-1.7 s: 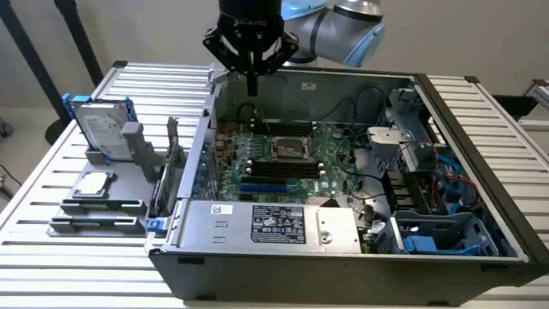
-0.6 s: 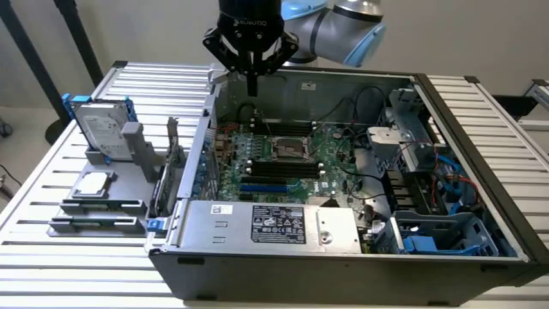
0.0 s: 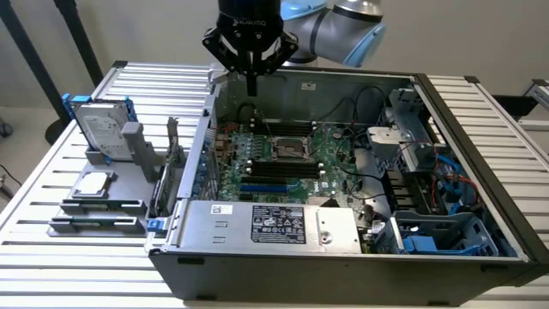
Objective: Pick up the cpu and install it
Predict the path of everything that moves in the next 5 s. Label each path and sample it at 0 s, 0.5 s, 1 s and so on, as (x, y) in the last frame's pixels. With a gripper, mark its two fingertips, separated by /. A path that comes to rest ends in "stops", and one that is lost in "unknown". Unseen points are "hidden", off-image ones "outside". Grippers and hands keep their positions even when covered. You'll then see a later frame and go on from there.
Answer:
gripper: (252, 93)/(252, 93) (238, 93)/(237, 93) (222, 93)/(222, 93) (206, 94)/(206, 94) (190, 95)/(190, 95) (174, 96)/(174, 96) (160, 98)/(159, 98) (146, 100)/(146, 100) (132, 102)/(132, 102) (118, 104)/(118, 104) (105, 106)/(105, 106)

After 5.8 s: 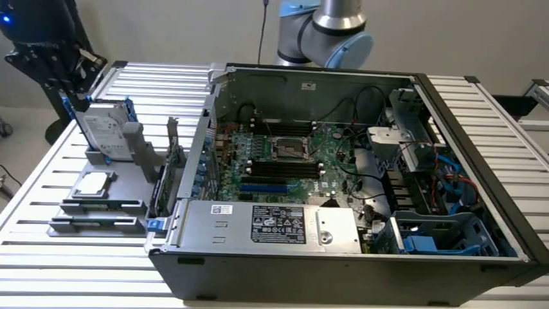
gripper: (84, 110)/(84, 110) (74, 111)/(74, 111) (72, 111)/(72, 111) (71, 111)/(71, 111) (71, 112)/(71, 112) (74, 114)/(73, 114) (74, 114)/(74, 114) (74, 114)/(74, 114) (74, 114)/(73, 114) (82, 114)/(66, 114) (90, 116)/(59, 117)

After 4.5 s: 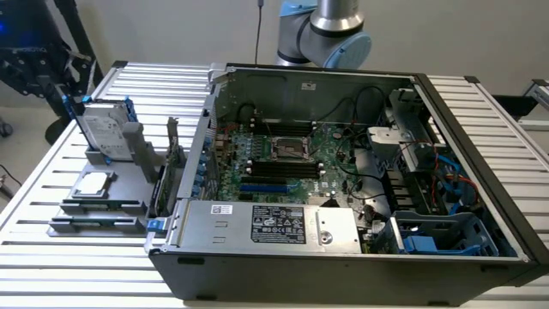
gripper: (82, 114)/(66, 114) (90, 116)/(59, 117) (94, 120)/(58, 120) (95, 125)/(61, 124) (96, 129)/(62, 128) (95, 133)/(62, 132) (96, 137)/(63, 137) (96, 142)/(64, 142) (97, 148)/(64, 147) (97, 153)/(65, 152) (97, 157)/(66, 157)

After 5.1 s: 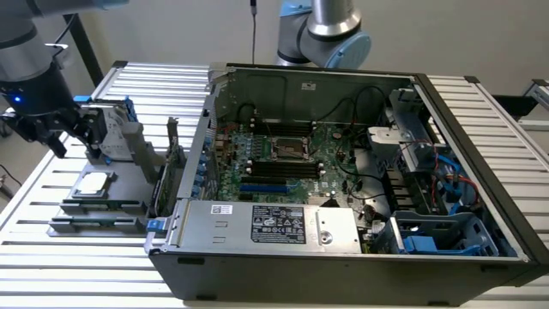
gripper: (97, 158)/(65, 157) (97, 162)/(65, 161) (98, 165)/(67, 165) (100, 169)/(69, 169) (101, 172)/(70, 173) (103, 174)/(72, 175) (104, 175)/(74, 177) (105, 177)/(75, 179) (106, 180)/(76, 181) stops

